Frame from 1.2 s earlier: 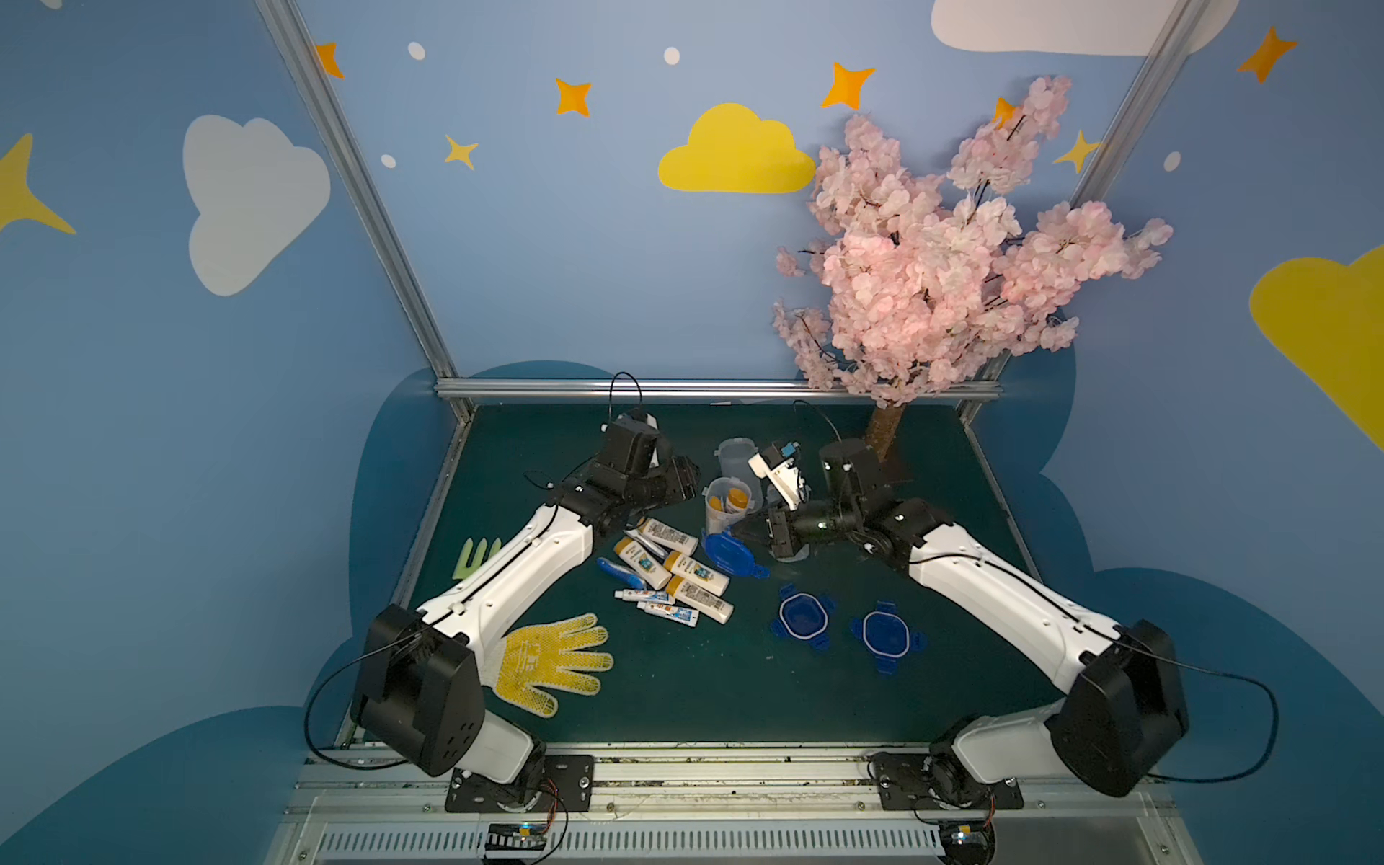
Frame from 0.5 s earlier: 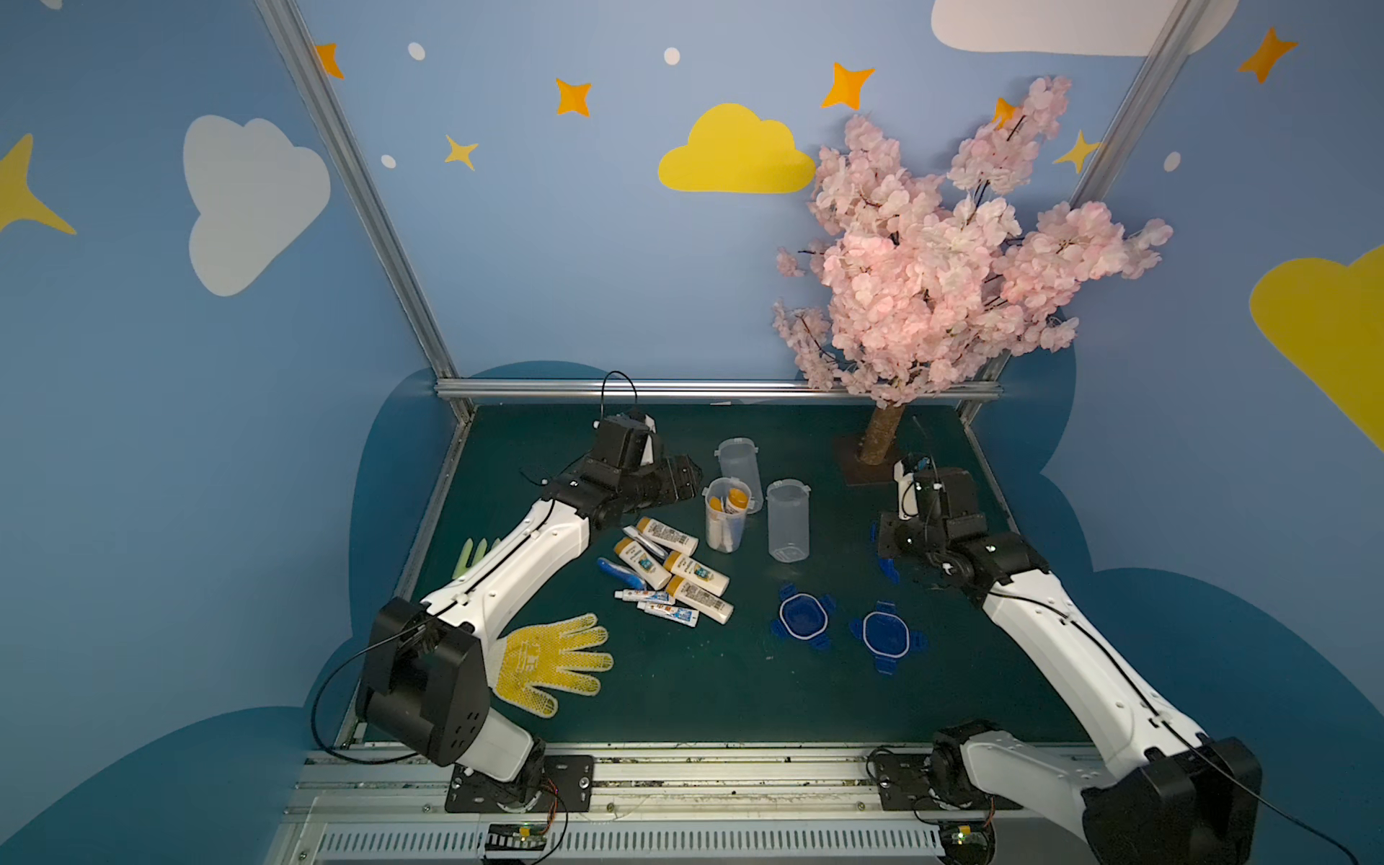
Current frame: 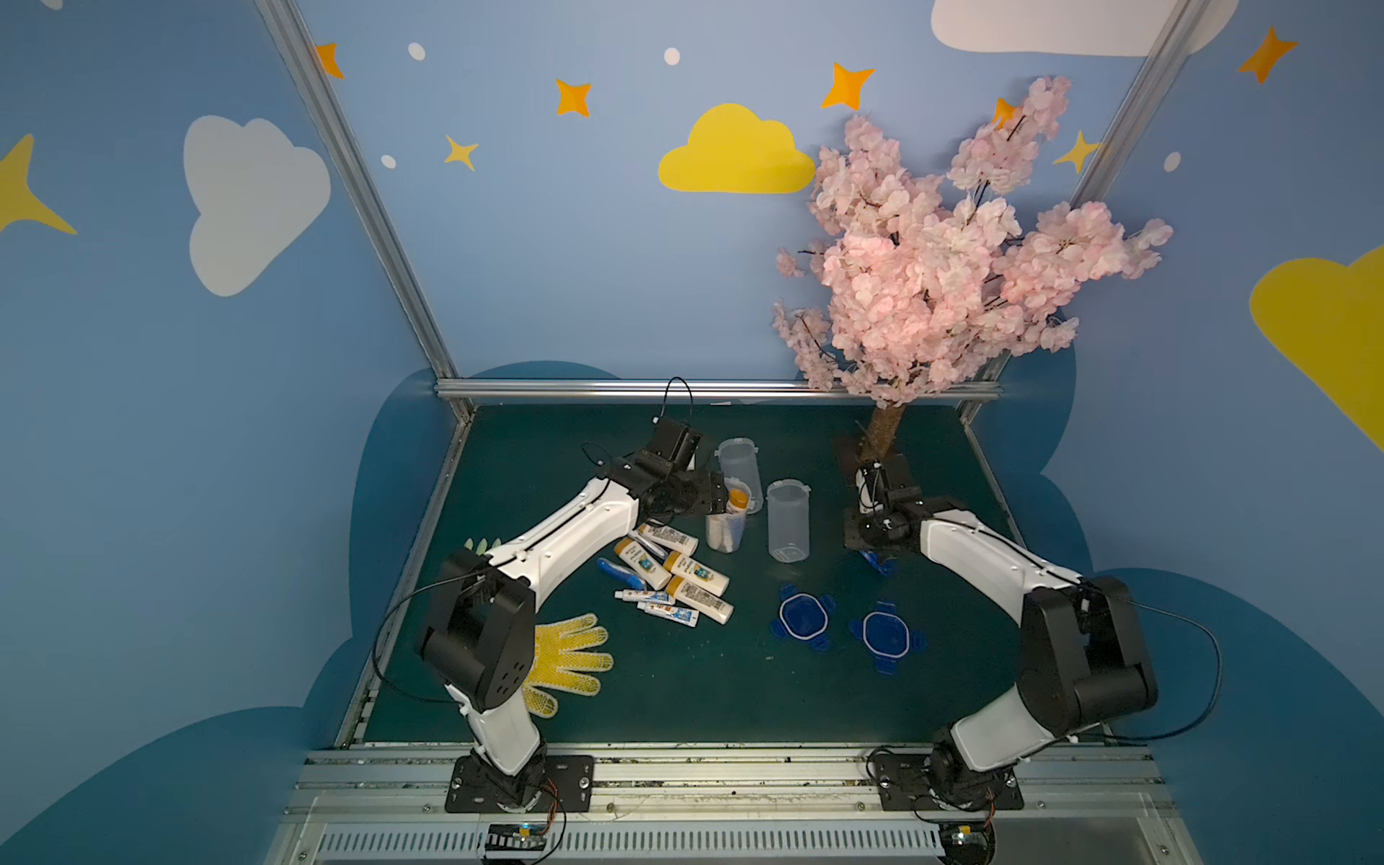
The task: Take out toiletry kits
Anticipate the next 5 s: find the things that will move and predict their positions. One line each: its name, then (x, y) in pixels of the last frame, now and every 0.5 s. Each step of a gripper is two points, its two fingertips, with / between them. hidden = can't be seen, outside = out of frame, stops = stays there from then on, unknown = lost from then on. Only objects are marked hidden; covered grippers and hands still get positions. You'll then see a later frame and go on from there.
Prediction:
clear plastic toiletry container: (727, 515) (727, 515) (727, 515) (731, 525) (732, 527) (735, 533) (749, 559) (756, 586) (746, 585) stops
white bottle with orange cap: (735, 517) (735, 517) (735, 517) (740, 527) (740, 529) (741, 533) (753, 555) (761, 585) (749, 585) (729, 568) (721, 559)
white bottle with orange cap: (718, 523) (718, 523) (718, 523) (722, 535) (724, 538) (728, 542) (742, 564) (753, 592) (744, 591) (735, 588) (722, 585)
left gripper: (720, 510)/(727, 487) (712, 508)/(724, 491) (712, 506)/(724, 489) (704, 512)/(710, 499) (698, 516)/(700, 505) (699, 522)/(702, 511) (673, 531)/(680, 513) (633, 533)/(638, 506) (621, 534)/(627, 507) (631, 531)/(639, 511) (637, 530)/(646, 513)
right gripper: (854, 545)/(872, 545) (848, 554)/(858, 543) (805, 554)/(807, 536) (763, 565)/(782, 545) (734, 562)/(761, 542) (730, 561)/(758, 540) (742, 580)/(771, 558) (742, 602)/(773, 581) (728, 598)/(761, 577) (726, 599)/(758, 576) (728, 609)/(762, 584)

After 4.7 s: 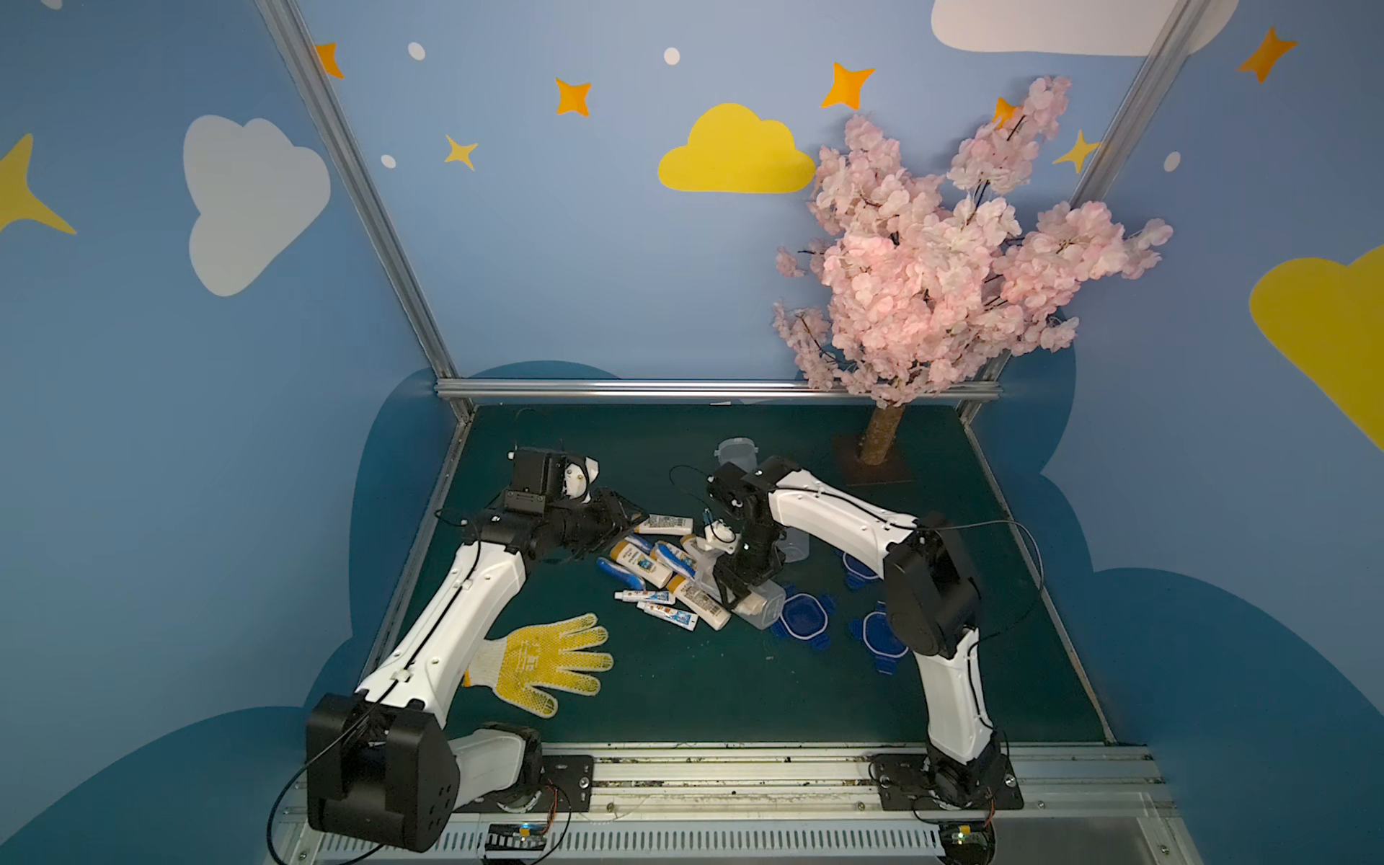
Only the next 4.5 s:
clear plastic toiletry container: (742, 586) (751, 598) (776, 603) (815, 559) (840, 513) (820, 514) (815, 518) (827, 521) stops
left gripper: (636, 530)/(644, 513) (638, 529)/(647, 512) (638, 525)/(647, 509) (642, 521)/(649, 502) (649, 516)/(654, 494) (650, 515)/(654, 494) (638, 524)/(639, 501) (614, 542)/(608, 512) (574, 557)/(569, 531) (575, 554)/(571, 528)
right gripper: (727, 601)/(759, 577) (731, 615)/(766, 589) (756, 619)/(791, 592) (797, 571)/(823, 549) (823, 521)/(834, 501) (805, 517)/(816, 496) (815, 525)/(820, 502) (850, 542)/(844, 514) (870, 565)/(868, 537) (876, 561)/(873, 532)

